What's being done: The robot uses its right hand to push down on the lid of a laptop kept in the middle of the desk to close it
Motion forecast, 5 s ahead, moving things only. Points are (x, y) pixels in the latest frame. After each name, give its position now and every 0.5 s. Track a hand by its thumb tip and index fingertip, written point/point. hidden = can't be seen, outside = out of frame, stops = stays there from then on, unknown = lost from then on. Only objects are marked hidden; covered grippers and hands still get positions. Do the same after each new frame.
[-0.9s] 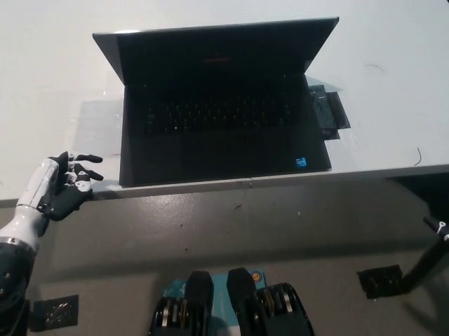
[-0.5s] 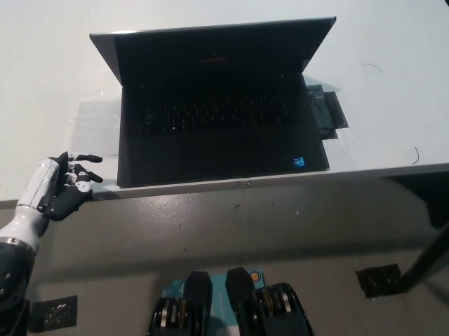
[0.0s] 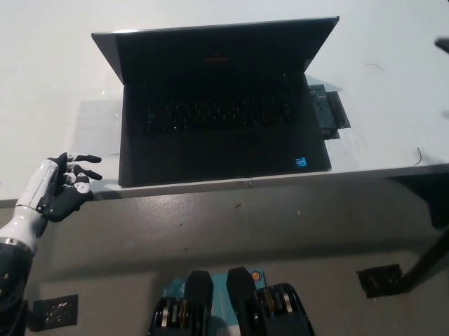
gray Dell laptop: (217, 102) (217, 102) (217, 102) (217, 102) (218, 107) (220, 128) stops
left robot hand: (76, 167)/(100, 160) (79, 167)/(103, 160) (84, 169)/(108, 162) (87, 166)/(110, 158) (85, 158)/(110, 151) (84, 153)/(108, 147) (84, 148)/(109, 143) (85, 145)/(109, 140) (84, 144)/(109, 139) (84, 145)/(108, 141) (82, 147)/(106, 142)
right robot hand: (436, 43)/(448, 0) (409, 0)/(421, 0) (284, 16)/(292, 0) (229, 33)/(233, 0) (223, 63)/(229, 0) (221, 105)/(239, 23) (227, 115)/(253, 41) (251, 162)/(283, 112) (256, 167)/(289, 118) (276, 148)/(311, 97) (346, 136)/(390, 71)

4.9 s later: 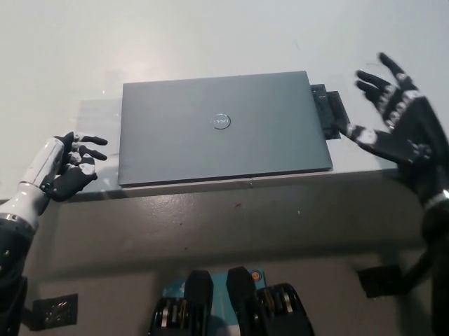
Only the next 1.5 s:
right robot hand: (335, 125)/(380, 55) (394, 184)/(430, 136) (409, 210)/(443, 176) (411, 215)/(442, 183)

